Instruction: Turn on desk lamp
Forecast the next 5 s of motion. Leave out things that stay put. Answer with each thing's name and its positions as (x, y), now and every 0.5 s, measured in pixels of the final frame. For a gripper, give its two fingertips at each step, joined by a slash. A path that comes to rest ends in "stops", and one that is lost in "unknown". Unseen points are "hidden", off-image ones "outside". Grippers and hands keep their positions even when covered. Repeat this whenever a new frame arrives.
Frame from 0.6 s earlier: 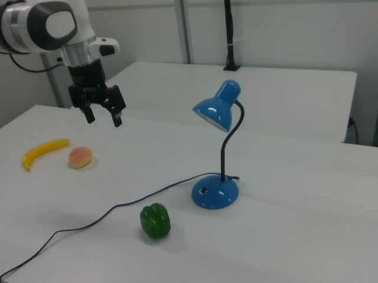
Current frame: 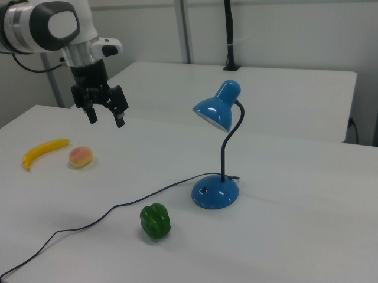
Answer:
black robot gripper: (94, 122)/(120, 126) (92, 124)/(118, 128) (90, 126)/(117, 131) (100, 134)/(119, 137) (111, 142)/(123, 144) (123, 151)/(126, 151) (144, 176)/(147, 176) (164, 183)/(167, 182) (185, 189)/(188, 188) (192, 189)/(194, 188) (198, 189)/(201, 188)

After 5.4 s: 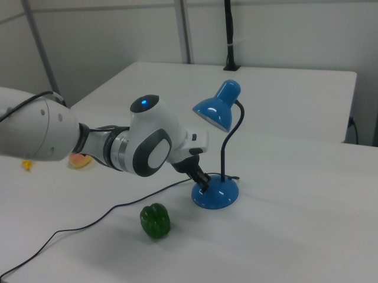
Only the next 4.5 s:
black robot gripper: (204, 189)/(206, 188) (205, 189)/(207, 188) (206, 190)/(208, 189) (206, 190)/(209, 189) (206, 190)/(209, 189) (181, 177)/(183, 176) (153, 163)/(156, 162) (125, 148)/(128, 147) (100, 126)/(106, 127) (86, 121)/(111, 124)

